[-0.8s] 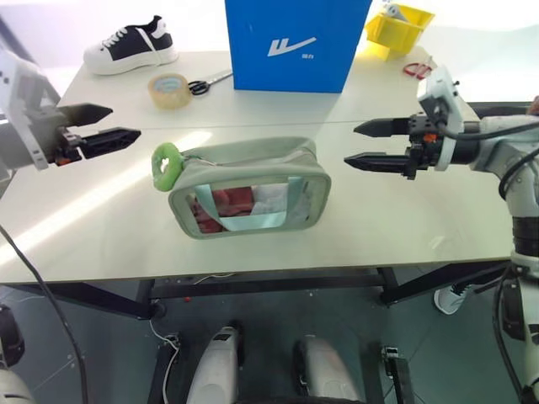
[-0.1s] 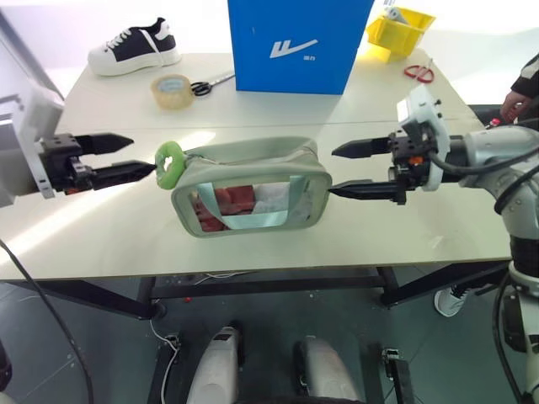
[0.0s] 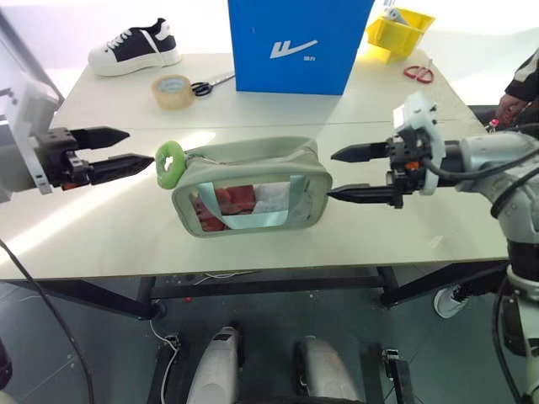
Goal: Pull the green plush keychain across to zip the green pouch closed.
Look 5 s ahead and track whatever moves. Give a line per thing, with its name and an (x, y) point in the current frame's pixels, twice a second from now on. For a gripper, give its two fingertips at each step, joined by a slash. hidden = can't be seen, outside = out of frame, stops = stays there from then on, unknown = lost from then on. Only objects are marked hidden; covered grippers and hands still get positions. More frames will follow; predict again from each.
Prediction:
green plush keychain: (170, 165) (172, 160) (178, 160) (195, 110) (211, 126) (226, 142) (229, 143) (225, 143) (221, 142) stops
left gripper: (131, 135)/(155, 159) (149, 149)/(174, 167) (174, 151)/(179, 156) (187, 96)/(190, 99) (184, 132)/(194, 142) (181, 168)/(198, 184) (189, 179)/(193, 182) (186, 179)/(190, 182) stops
right gripper: (330, 157)/(326, 194) (312, 180)/(308, 189) (312, 180)/(307, 188) (309, 178)/(304, 186) (308, 177)/(303, 185) (308, 176)/(302, 184) (293, 167)/(288, 174) (262, 149)/(258, 154) (231, 130)/(228, 134) (225, 127)/(222, 131) (221, 136)/(218, 139)

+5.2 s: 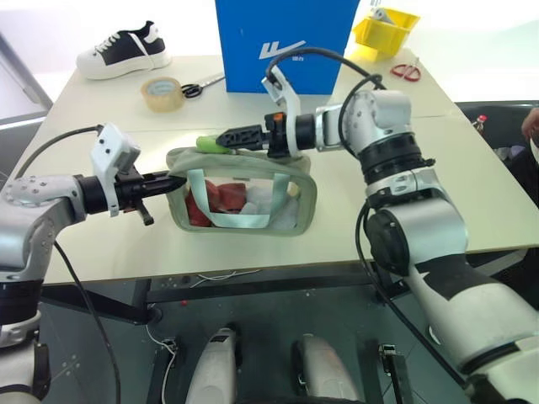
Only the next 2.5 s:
green plush keychain: (219, 144) (224, 125) (293, 95) (328, 174) (324, 194) (320, 199)
green pouch with clear window: (241, 190) (242, 189) (245, 181) stops
left gripper: (184, 177)/(188, 180) (184, 176)/(188, 179) (186, 177)/(190, 180) (192, 177)/(195, 181) (181, 170)/(193, 183) (165, 161)/(188, 186)
right gripper: (218, 138)/(216, 141) (226, 125)/(224, 128) (294, 99)/(291, 102) (325, 175)/(323, 178) (343, 165)/(334, 178) (371, 129)/(352, 153)

